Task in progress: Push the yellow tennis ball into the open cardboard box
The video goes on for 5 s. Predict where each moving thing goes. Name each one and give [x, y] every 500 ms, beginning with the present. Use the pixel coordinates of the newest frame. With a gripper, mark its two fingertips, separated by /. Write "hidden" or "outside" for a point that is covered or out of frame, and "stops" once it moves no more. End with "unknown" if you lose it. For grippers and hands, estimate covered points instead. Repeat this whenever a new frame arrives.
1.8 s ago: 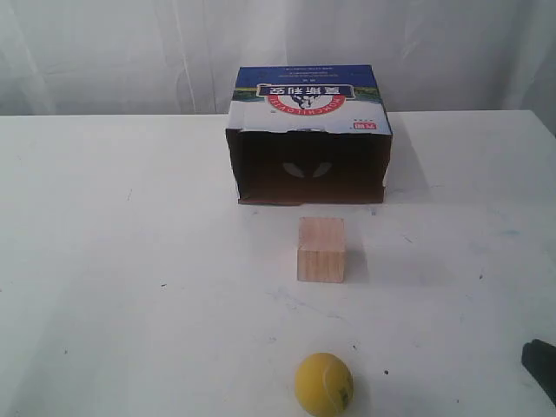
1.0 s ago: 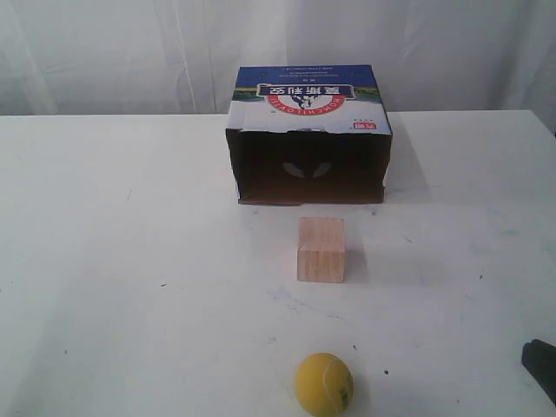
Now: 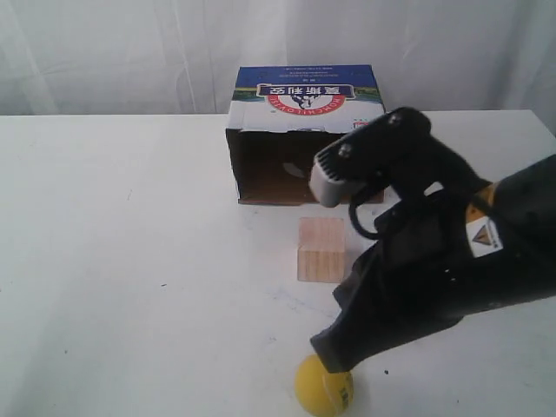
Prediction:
yellow tennis ball: [324, 384] [324, 384] [324, 384] [314, 364] [303, 345] [293, 325] [283, 306] [272, 283] [261, 257] [262, 251] [269, 238]
robot's right gripper: [344, 300]/[344, 300] [338, 348]/[338, 348] [336, 380]/[336, 380] [315, 394]/[316, 394] [253, 288]/[253, 288] [274, 339]/[274, 339] [250, 321]/[250, 321] [268, 297]/[268, 297] [237, 240]/[237, 240] [246, 230]/[246, 230] [241, 202]/[241, 202]

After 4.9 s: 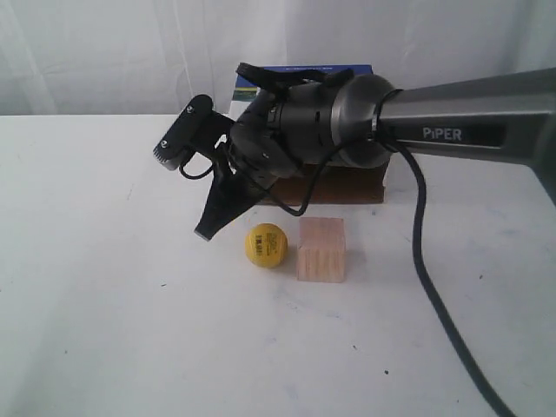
yellow tennis ball: [266, 245] [283, 210] hidden hidden hidden hidden hidden hidden hidden hidden hidden
robot's right gripper: [233, 196]/[233, 196] [245, 283]/[245, 283] [309, 163]/[309, 163] [267, 198]/[267, 198] [285, 198]/[285, 198] [373, 181]/[373, 181] [483, 285]/[483, 285] [535, 323]/[535, 323] [543, 341]/[543, 341] [541, 333]/[541, 333] [544, 318]/[544, 318]

